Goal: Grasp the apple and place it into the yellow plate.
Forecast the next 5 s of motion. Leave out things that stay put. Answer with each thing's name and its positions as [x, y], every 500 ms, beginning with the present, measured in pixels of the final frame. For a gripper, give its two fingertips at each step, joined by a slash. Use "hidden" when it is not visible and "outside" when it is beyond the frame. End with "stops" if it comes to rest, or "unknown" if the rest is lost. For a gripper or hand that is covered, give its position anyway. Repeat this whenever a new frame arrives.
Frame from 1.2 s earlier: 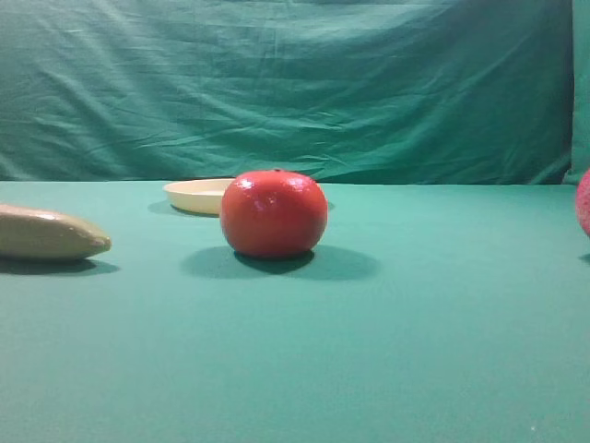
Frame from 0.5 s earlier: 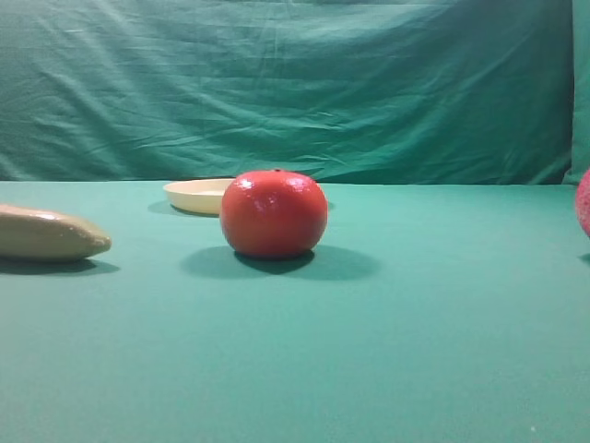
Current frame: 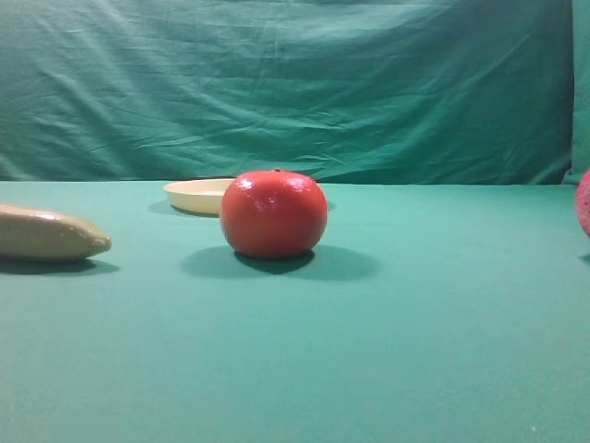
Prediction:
red apple: [588, 202] [588, 202] [588, 202] [588, 202] [588, 202] [588, 202] [588, 202] [545, 145] [496, 82] [415, 74] [303, 116]
black robot gripper: outside outside outside outside outside outside [586, 174]/[588, 166] [532, 130]/[560, 117] [472, 81]/[528, 64] [386, 81]/[452, 63] [276, 124]/[335, 109]

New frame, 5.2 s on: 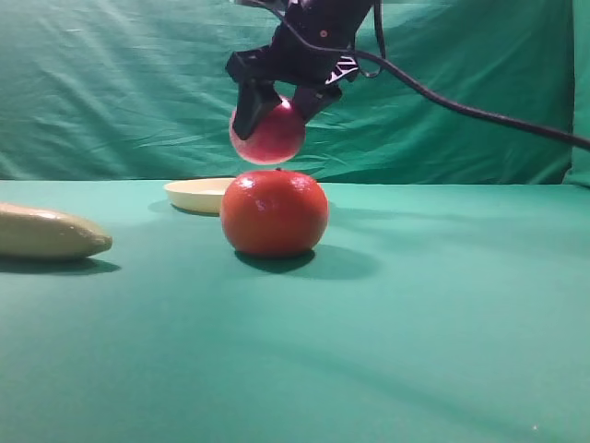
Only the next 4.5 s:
red apple: [267, 129] [261, 161] [261, 170] stops
black robot gripper: [241, 138]/[298, 124] [229, 159]/[288, 149] [226, 112]/[291, 107] outside outside outside outside outside outside outside

